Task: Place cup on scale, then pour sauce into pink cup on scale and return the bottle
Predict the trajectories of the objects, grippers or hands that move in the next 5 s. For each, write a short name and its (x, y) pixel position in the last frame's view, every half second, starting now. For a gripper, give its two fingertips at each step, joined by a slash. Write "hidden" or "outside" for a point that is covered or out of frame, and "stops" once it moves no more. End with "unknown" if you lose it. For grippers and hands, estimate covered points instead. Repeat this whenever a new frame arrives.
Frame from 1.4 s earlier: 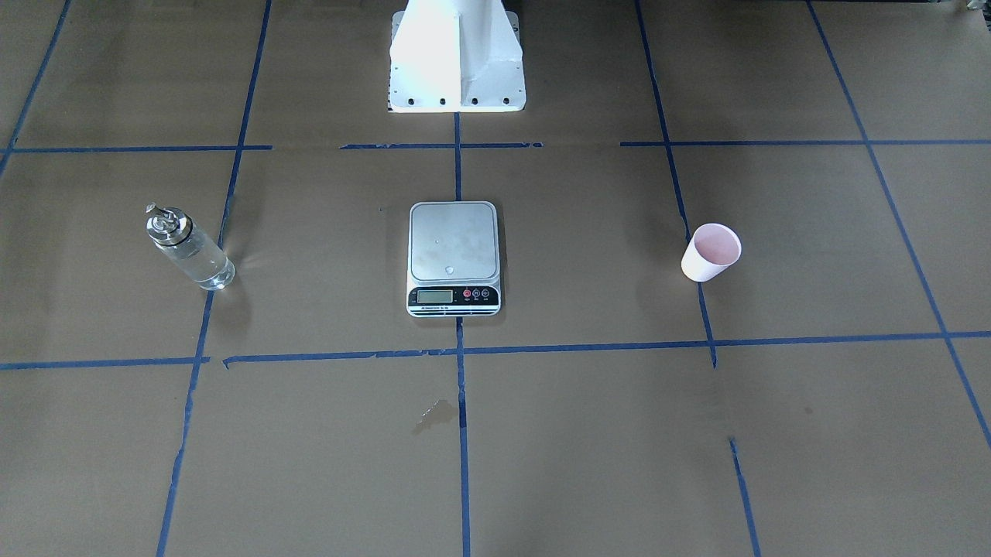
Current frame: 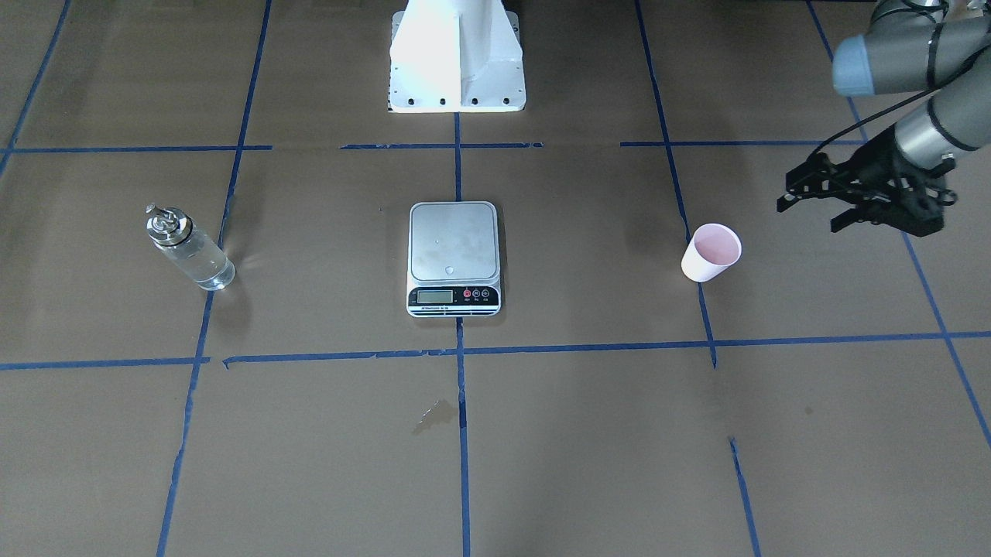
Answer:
pink cup: (711, 252) (711, 252) (711, 252) (708, 252) (696, 252) (644, 245) (520, 227) (452, 218) stops
robot's left gripper: (835, 228)/(784, 209) (768, 229)/(723, 217) (755, 240)/(711, 228) (749, 250)/(708, 239) (739, 260)/(726, 257) (672, 248)/(670, 248) (504, 218)/(502, 218) (474, 211)/(472, 211) (476, 217)/(474, 217) (479, 219)/(458, 219) (484, 214)/(446, 212)
robot's right gripper: outside outside outside outside outside outside outside (32, 242)/outside (76, 238)/(31, 264) (129, 202)/(86, 227) (168, 157)/(127, 182)

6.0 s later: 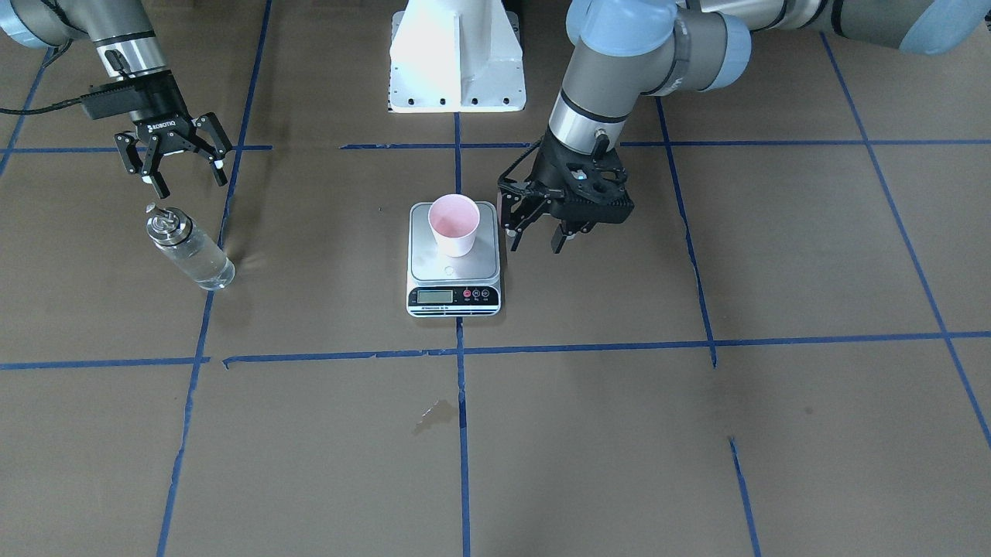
clear glass bottle with metal spout: (192, 249) (192, 249) (192, 249) (192, 249) (192, 249) (192, 249) (192, 249) (195, 249) (212, 249) (233, 248) (266, 244)
robot's left gripper: (552, 248)/(512, 245) (615, 266)/(574, 261) (641, 273)/(597, 267) (646, 273)/(603, 268) (650, 273)/(606, 268) stops
robot's right gripper: (223, 184)/(170, 196) (213, 204)/(155, 211) (214, 217)/(156, 223) (219, 227)/(161, 232) (228, 234)/(170, 239) (220, 241)/(162, 245) (226, 258)/(167, 260) (221, 266)/(175, 268) (235, 266)/(190, 270) (273, 266)/(230, 275) (309, 258)/(267, 270)

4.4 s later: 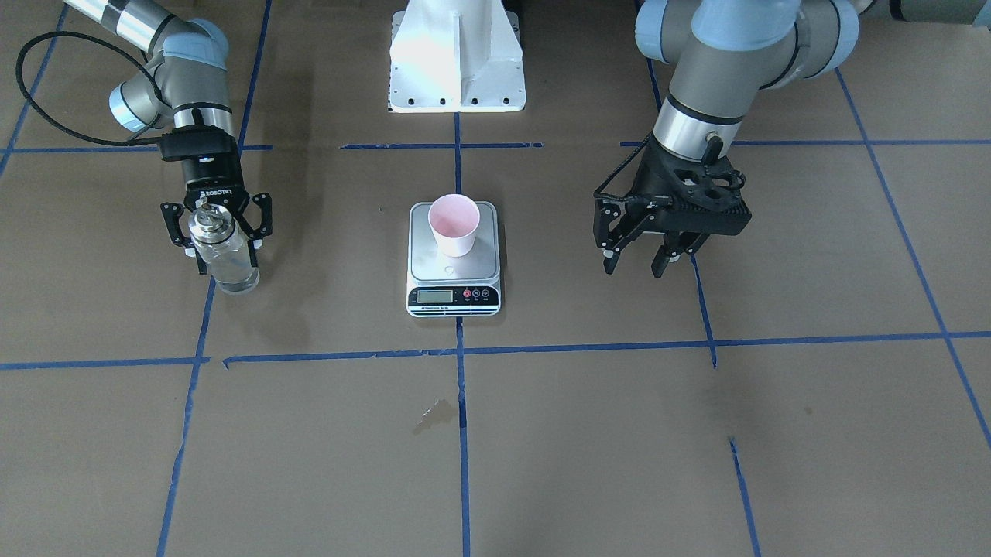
clear glass bottle with metal spout: (225, 249) (257, 245) (289, 241) (318, 239) (338, 241) (352, 240) (356, 233) (357, 229) (356, 228) stops
robot's right gripper: (263, 267)/(219, 274) (300, 261)/(258, 272) (322, 252)/(279, 265) (347, 261)/(306, 268) (358, 263)/(328, 265) (362, 255)/(346, 253) (360, 250)/(354, 245) (355, 250)/(357, 243) (350, 248)/(360, 241) (348, 248)/(360, 239) (357, 251)/(351, 242)

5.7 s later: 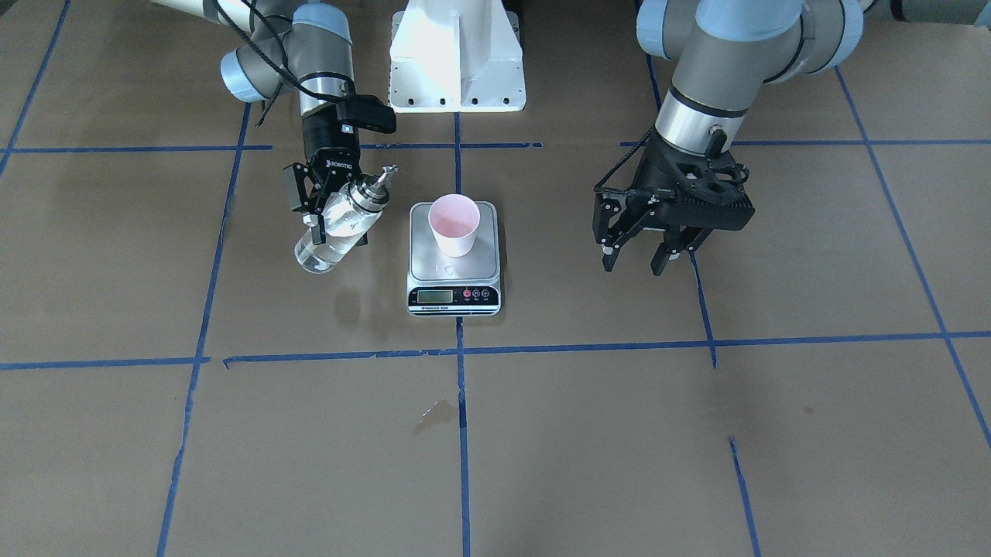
clear glass bottle with metal spout: (342, 224) (286, 229) (230, 233) (212, 236) stops
robot's right gripper: (361, 244)/(326, 243) (312, 245)/(269, 250) (254, 254)/(211, 258) (238, 256)/(195, 259) (235, 260)/(193, 263) (240, 259)/(195, 263) (245, 254)/(186, 259) (249, 247)/(190, 252) (255, 231)/(198, 238) (233, 206)/(174, 213) (160, 193)/(102, 204)

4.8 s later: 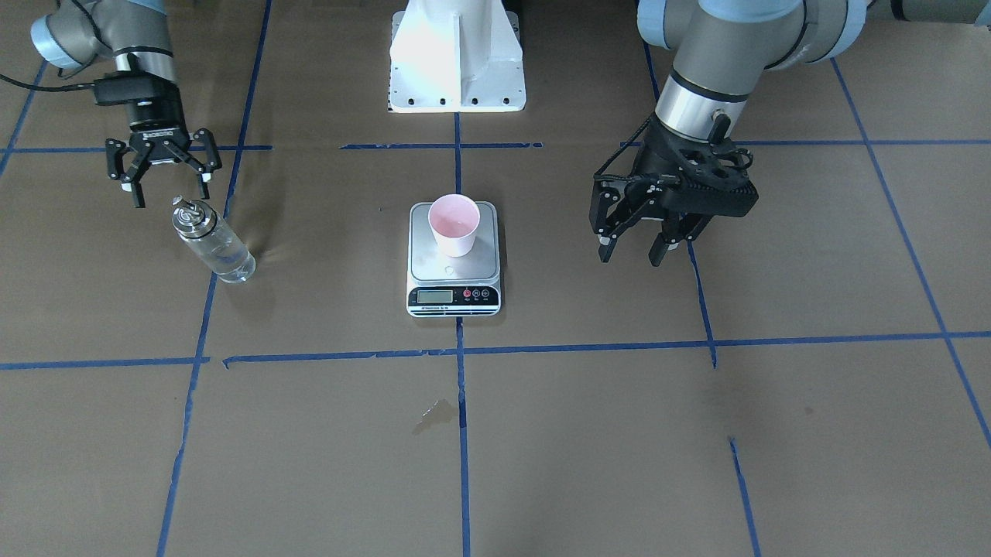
robot's left gripper: (651, 261)/(605, 257) (653, 263)/(606, 259) (662, 265)/(615, 261) (693, 273)/(645, 268) (818, 287)/(765, 278) (961, 278)/(891, 260) outside/(939, 255) outside/(958, 258) outside/(961, 252) outside/(955, 247) outside/(972, 238)
robot's right gripper: (194, 197)/(135, 206) (140, 198)/(83, 210) (118, 243)/(59, 255) (73, 290)/(18, 302) (7, 317)/outside outside outside outside outside outside outside

